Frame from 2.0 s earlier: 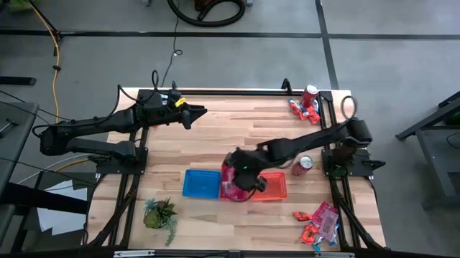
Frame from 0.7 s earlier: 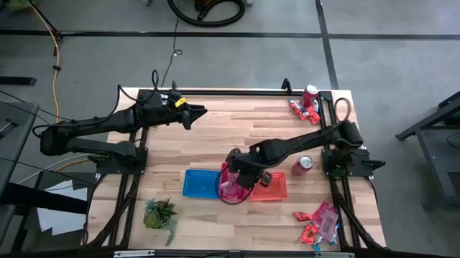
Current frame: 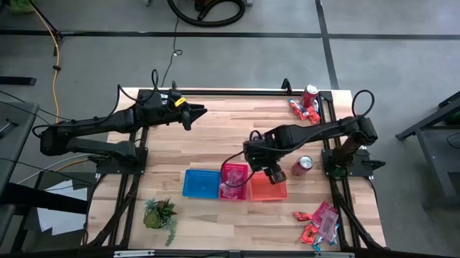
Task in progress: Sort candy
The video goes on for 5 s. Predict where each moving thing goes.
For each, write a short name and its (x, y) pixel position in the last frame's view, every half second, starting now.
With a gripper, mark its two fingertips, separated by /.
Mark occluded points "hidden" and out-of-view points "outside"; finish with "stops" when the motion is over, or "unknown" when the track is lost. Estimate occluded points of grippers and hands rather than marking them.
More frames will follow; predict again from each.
robot's right gripper: (266, 170)/(262, 160) (283, 133)/(289, 126) (297, 110)/(306, 110) (273, 140)/(277, 137) (302, 222)/(306, 216) (324, 228)/(331, 221) (327, 226)/(332, 221) (333, 219)/(333, 219) (321, 227)/(322, 226) (318, 228)/(324, 225) (320, 232)/(327, 226)

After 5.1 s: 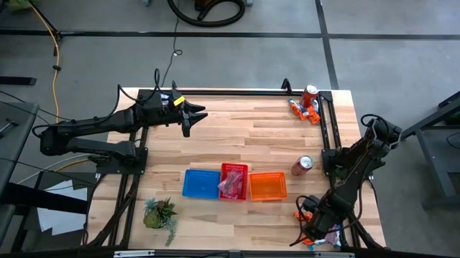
pink candy packet: (329, 231) (329, 231) (328, 231) (327, 232) (326, 232) (325, 232) (323, 233) (321, 234) (318, 234) (318, 234) (317, 229)
robot's left gripper: (205, 108)/(207, 114) (207, 115)/(208, 121) (206, 120)/(205, 126) (206, 114)/(206, 121) (203, 104)/(205, 110) (203, 103)/(205, 109) (200, 95)/(201, 102) (190, 99)/(190, 106) (190, 101)/(190, 107) (190, 101)/(190, 107) (190, 98)/(191, 104)
robot's right gripper: (319, 231)/(326, 225) (323, 235)/(331, 230) (321, 232)/(330, 229) (324, 233)/(331, 226) (330, 229)/(332, 226) (329, 230)/(329, 230) (313, 231)/(313, 231) (244, 184)/(244, 184) (254, 182)/(254, 182) (308, 233)/(314, 225) (316, 243)/(325, 239)

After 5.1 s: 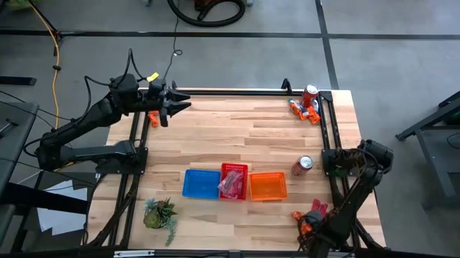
pink candy packet: (316, 228) (288, 213) (259, 198) (231, 183) (232, 183) (236, 181) stops
dark pink candy packet: (318, 210) (318, 205) (317, 201) (316, 196) (316, 196) (316, 196) (316, 196) hidden hidden hidden (293, 192)
robot's left gripper: (190, 97)/(191, 103) (189, 94)/(190, 99) (187, 89)/(189, 95) (190, 104)/(189, 110) (190, 100)/(189, 106) (196, 105)/(197, 110) (218, 134)/(219, 140) (215, 127)/(217, 133) (209, 120)/(211, 127) (203, 116)/(204, 123) (201, 108)/(203, 115)
robot's right gripper: (316, 241)/(326, 237) (317, 234)/(319, 233) (312, 228)/(312, 228) (241, 179)/(241, 179) (236, 182)/(237, 182) (251, 176)/(254, 166) (283, 175)/(286, 167) (305, 206)/(313, 202) (313, 199)/(323, 198) (316, 201)/(318, 200) (289, 194)/(289, 193)

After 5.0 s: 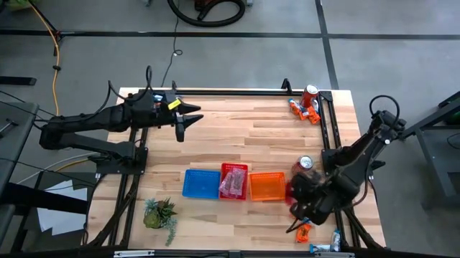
dark pink candy packet: (293, 192) (246, 186) (231, 182) stops
blue and white candy bar: hidden (173, 103) (173, 103) hidden hidden hidden hidden (185, 97) (197, 149) (203, 177) (202, 186)
robot's left gripper: (201, 108)/(203, 115) (202, 112)/(204, 118) (202, 119)/(203, 125) (186, 115)/(189, 121) (182, 107)/(187, 110) (171, 105)/(177, 106) (171, 105)/(177, 106) (178, 101)/(178, 101) (200, 139)/(200, 139) (195, 181)/(195, 181) (199, 181)/(199, 184)
robot's right gripper: (289, 194)/(289, 193) (241, 189)/(241, 189) (236, 187)/(238, 181) (255, 164)/(259, 154) (266, 144)/(271, 137) (263, 140)/(267, 132) (264, 137)/(267, 130) (265, 135)/(269, 127) (268, 130)/(272, 123) (262, 147)/(264, 142) (267, 166)/(268, 160)

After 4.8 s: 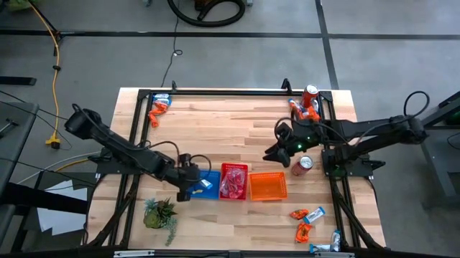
blue and white candy bar: (313, 215) (313, 215) (313, 215) hidden hidden hidden hidden (202, 184) hidden hidden hidden
robot's left gripper: (197, 181)/(197, 181) (197, 170)/(199, 178) (198, 156)/(201, 165) (190, 138)/(193, 146) (189, 138)/(193, 146) (176, 120)/(179, 129) (170, 124)/(172, 134) (176, 130)/(176, 141) (176, 131)/(177, 142) (177, 131)/(178, 142) (184, 137)/(185, 147)
robot's right gripper: (263, 159)/(265, 153) (275, 175)/(275, 168) (308, 218)/(307, 209) (320, 220)/(317, 209) (318, 220)/(315, 211) (319, 211)/(319, 210) (255, 201)/(255, 201) (205, 188)/(205, 187) (203, 190)/(204, 187) (207, 191)/(208, 182) (241, 183)/(242, 171)

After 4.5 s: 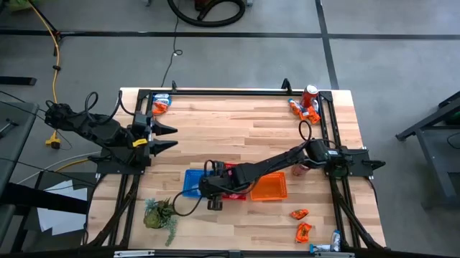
robot's left gripper: (177, 131)/(178, 142) (184, 137)/(185, 147) (200, 134)/(203, 145) (211, 131)/(213, 141) (207, 130)/(209, 140) (202, 141)/(204, 150) (197, 153)/(197, 163) (196, 152)/(195, 163) (197, 147)/(197, 157) (199, 129)/(202, 138) (198, 110)/(203, 119)
robot's right gripper: (207, 191)/(208, 182) (241, 183)/(242, 171) (274, 176)/(278, 165) (276, 173)/(279, 162) (276, 175)/(279, 164) (275, 186)/(277, 174) (294, 232)/(296, 222) (313, 256)/(318, 245) (317, 253)/(321, 243) (324, 242)/(324, 242) (296, 208)/(296, 208)

